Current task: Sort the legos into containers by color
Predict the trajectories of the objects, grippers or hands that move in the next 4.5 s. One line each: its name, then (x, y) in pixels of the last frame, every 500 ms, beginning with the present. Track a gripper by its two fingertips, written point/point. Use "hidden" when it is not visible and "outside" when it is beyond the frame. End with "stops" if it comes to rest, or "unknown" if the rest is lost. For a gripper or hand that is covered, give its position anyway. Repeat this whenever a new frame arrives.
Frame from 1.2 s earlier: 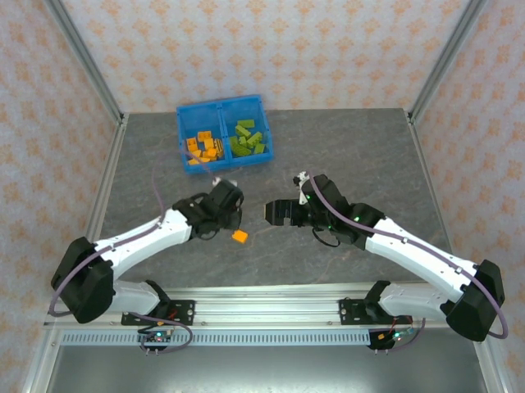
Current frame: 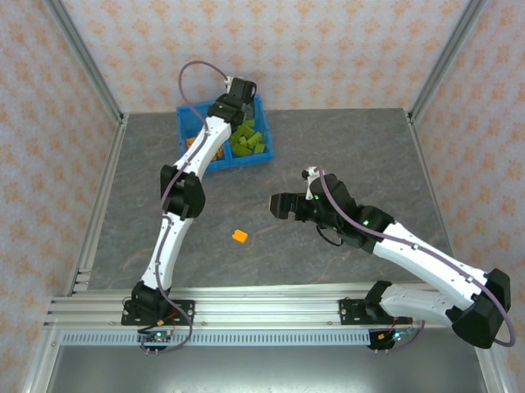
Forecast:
orange lego brick: (240, 237) (240, 237) (240, 237) hidden hidden hidden hidden hidden (203, 151) (203, 151)
robot's left gripper: (226, 107)/(244, 106) (219, 131)/(248, 142) (202, 237)/(210, 273) (205, 250)/(209, 286) (202, 245)/(210, 280) (184, 220)/(208, 246) (190, 222)/(212, 250) (193, 222)/(214, 249) (159, 202)/(192, 197) (148, 193)/(179, 189)
robot's right gripper: (274, 200)/(301, 198) (265, 212)/(293, 209) (232, 235)/(254, 223) (235, 241)/(249, 230) (236, 233)/(242, 229) (196, 146)/(203, 144) (192, 149)/(198, 147) (187, 132)/(204, 129) (230, 128)/(259, 120) (344, 182)/(376, 189)

